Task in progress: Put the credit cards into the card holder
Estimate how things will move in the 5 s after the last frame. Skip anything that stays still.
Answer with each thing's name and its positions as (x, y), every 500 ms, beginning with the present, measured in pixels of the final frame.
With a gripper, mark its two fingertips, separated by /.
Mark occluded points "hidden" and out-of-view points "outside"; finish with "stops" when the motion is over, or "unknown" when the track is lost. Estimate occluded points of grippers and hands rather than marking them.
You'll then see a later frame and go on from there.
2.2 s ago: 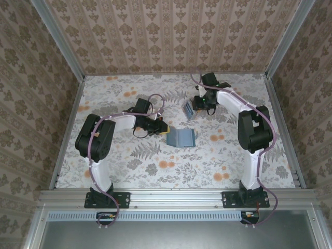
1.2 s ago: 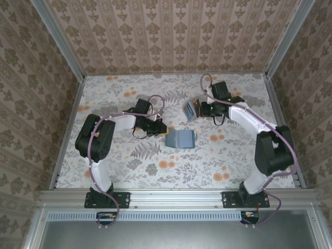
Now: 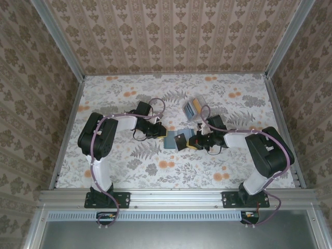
blue card holder: (179, 139) (179, 139) (179, 140) (179, 140) (179, 140) (177, 142) (175, 140) (174, 140) (174, 140) (174, 140) (172, 138)
black credit card: (181, 142) (176, 139) (174, 139) (174, 139) (173, 139) (171, 140) (168, 139) (167, 138) stops
robot's right gripper: (187, 145)/(187, 145) (184, 141)/(184, 141) (179, 143)/(179, 143) (179, 144)/(179, 144) (178, 145)/(178, 145) (175, 146)/(175, 146) (172, 145)/(174, 146) (181, 137)/(186, 139) (180, 142)/(184, 144) (179, 143)/(182, 144) (174, 139)/(178, 141)

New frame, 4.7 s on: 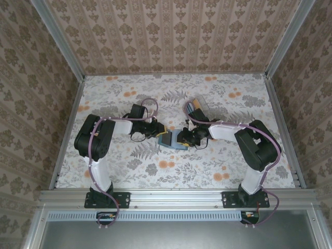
blue card holder: (174, 140) (170, 137) (167, 135) (166, 134) (167, 134) (167, 134) (166, 134) (163, 131) (160, 129) stops
black credit card: (167, 138) (163, 136) (161, 133) (160, 132) (160, 132) (160, 132) (160, 131) (157, 130) (153, 128) stops
robot's left gripper: (165, 132)/(166, 132) (164, 133)/(166, 131) (163, 133)/(166, 130) (162, 131)/(165, 130) (162, 133)/(163, 132) (162, 133)/(163, 132) (162, 132)/(163, 131) (159, 130)/(163, 127) (156, 128)/(160, 124) (153, 126)/(158, 122) (152, 124)/(156, 120)
robot's right gripper: (178, 142)/(182, 144) (170, 137)/(174, 139) (166, 135)/(170, 137) (164, 134)/(167, 136) (164, 133)/(168, 134) (165, 132)/(170, 135) (164, 134)/(169, 136) (162, 130)/(167, 132) (159, 126)/(163, 129) (156, 124)/(159, 128) (154, 123)/(156, 125)

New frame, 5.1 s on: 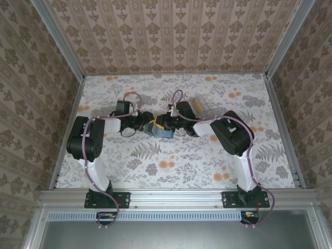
blue card holder: (159, 129) (159, 130) (164, 132) (163, 132) (163, 132) (163, 132) (163, 132) (166, 131) stops
black credit card: (151, 127) (153, 128) (157, 130) (156, 131) (156, 130) (156, 130) (156, 130) (158, 131) stops
robot's left gripper: (151, 124)/(156, 119) (153, 125)/(156, 122) (157, 128)/(158, 127) (155, 129)/(159, 124) (156, 126)/(160, 122) (156, 126)/(160, 121) (156, 125)/(158, 123) (155, 128)/(156, 127) stops
robot's right gripper: (153, 122)/(155, 124) (149, 129)/(151, 131) (160, 119)/(163, 120) (164, 125)/(167, 126) (156, 133)/(158, 133) (156, 133)/(158, 133) (156, 133)/(159, 134) (171, 115)/(176, 116) (187, 105)/(197, 103) (189, 111)/(197, 109) (187, 111)/(195, 110)

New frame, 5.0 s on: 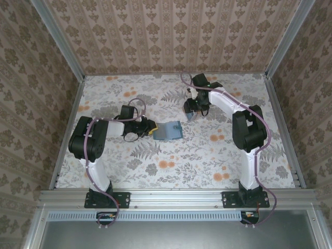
clear plastic box of cards: (196, 108) (194, 108) (194, 108) (194, 108) (192, 109) (191, 110) (191, 110) stops
robot's right gripper: (187, 111)/(195, 110) (184, 111)/(192, 110) (185, 110)/(193, 109) (185, 108)/(194, 106) (182, 108)/(192, 107) (180, 110)/(189, 110) (181, 109)/(187, 109) stops

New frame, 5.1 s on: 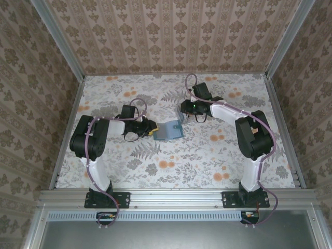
black credit card: hidden hidden hidden hidden hidden (189, 106) (191, 106) (182, 116) (172, 126) (167, 131) (165, 132)
robot's left gripper: (157, 130)/(158, 129) (157, 130)/(158, 129) (157, 130)/(158, 129) (157, 130)/(159, 129) (157, 130)/(159, 129) (157, 130)/(159, 128) (157, 130)/(159, 128) (157, 131)/(159, 129) (147, 131)/(150, 127) (150, 135)/(151, 134) (150, 134)/(150, 134)
robot's right gripper: (182, 109)/(187, 109) (184, 108)/(188, 109) (188, 102)/(196, 101) (186, 108)/(193, 107) (185, 108)/(189, 108) (186, 106)/(189, 106) (192, 106)/(192, 106) (195, 113)/(195, 113) (174, 128)/(174, 128) (170, 128)/(170, 128) (167, 130)/(167, 130)

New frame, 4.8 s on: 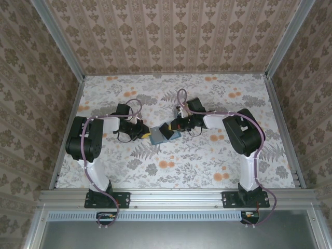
black credit card: (167, 131) (162, 133) (162, 133) (161, 133) (160, 134) (159, 135) (157, 135) stops
robot's right gripper: (169, 129)/(169, 129) (165, 130)/(165, 130) (165, 129)/(166, 129) (164, 131)/(164, 131) (163, 133)/(164, 133) (162, 134)/(163, 134) (161, 135)/(162, 135) (163, 135)/(165, 136) (161, 138)/(164, 139) (159, 140)/(162, 140) (161, 138)/(165, 139)

